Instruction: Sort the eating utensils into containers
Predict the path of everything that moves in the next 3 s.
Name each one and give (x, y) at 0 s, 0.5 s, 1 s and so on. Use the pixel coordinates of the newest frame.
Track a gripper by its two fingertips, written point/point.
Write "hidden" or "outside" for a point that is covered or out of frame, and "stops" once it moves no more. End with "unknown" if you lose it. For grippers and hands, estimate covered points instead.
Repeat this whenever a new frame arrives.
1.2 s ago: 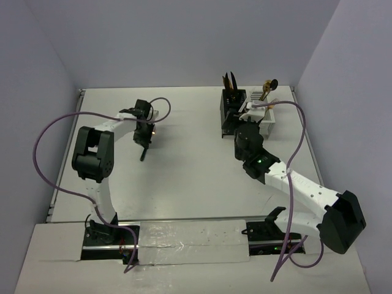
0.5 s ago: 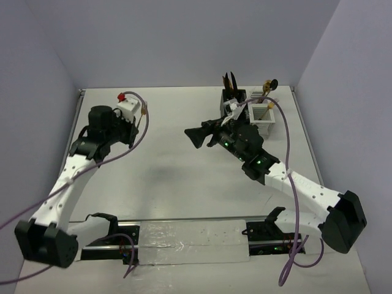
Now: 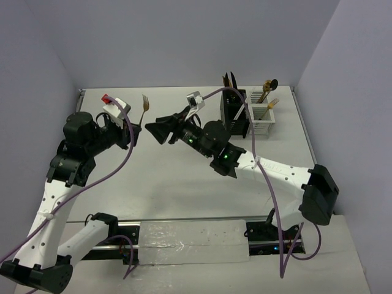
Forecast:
gold fork with dark handle: (141, 121) (163, 114) (208, 98) (277, 88) hidden (265, 113) (265, 113)
robot's left gripper: (140, 127)/(140, 127) (142, 128)/(142, 128) (127, 119)/(146, 131) (119, 127)/(140, 135) (117, 131)/(138, 139) (116, 131)/(138, 138) (105, 147)/(127, 151)
robot's right gripper: (146, 124)/(156, 119) (138, 114)/(138, 114) (191, 96)/(191, 96) (278, 85)/(278, 85) (270, 102)/(270, 102) (266, 93)/(284, 103) (274, 140)/(290, 152)

